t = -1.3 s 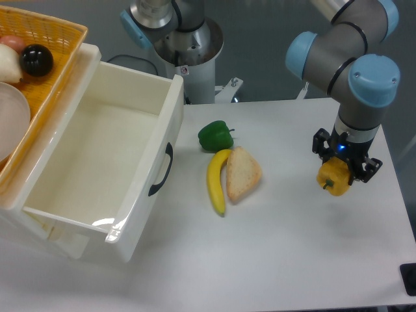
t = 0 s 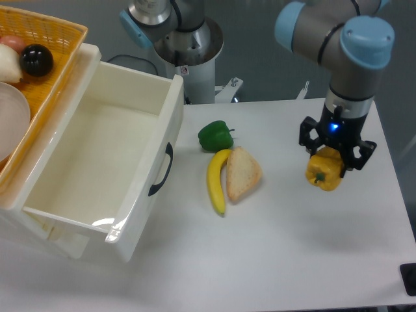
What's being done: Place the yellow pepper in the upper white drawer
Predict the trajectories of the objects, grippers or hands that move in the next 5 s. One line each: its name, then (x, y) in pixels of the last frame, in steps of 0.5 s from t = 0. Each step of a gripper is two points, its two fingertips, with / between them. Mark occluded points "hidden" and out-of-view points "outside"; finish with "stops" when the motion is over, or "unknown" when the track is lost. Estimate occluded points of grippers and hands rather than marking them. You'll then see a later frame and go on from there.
yellow bell pepper: (325, 169) (283, 154) (218, 137) (162, 135) (125, 137) (103, 145) (100, 156) (101, 161) (99, 163) (103, 168) (106, 173)
gripper: (338, 173)/(324, 168) (297, 159)/(282, 154) (229, 145)/(212, 141) (173, 144)/(157, 138) (132, 149)/(118, 142) (111, 155)/(98, 147) (113, 169)/(101, 161) (116, 172)/(103, 165) (115, 174)/(97, 164) (118, 178)/(94, 164) (119, 179)/(91, 162)

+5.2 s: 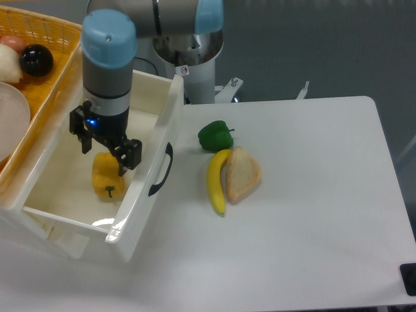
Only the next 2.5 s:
gripper: (121, 179)/(88, 160) (148, 174)/(109, 156) (217, 166)/(172, 155) (289, 178)/(246, 167) (323, 178)/(287, 161) (322, 194)/(293, 172)

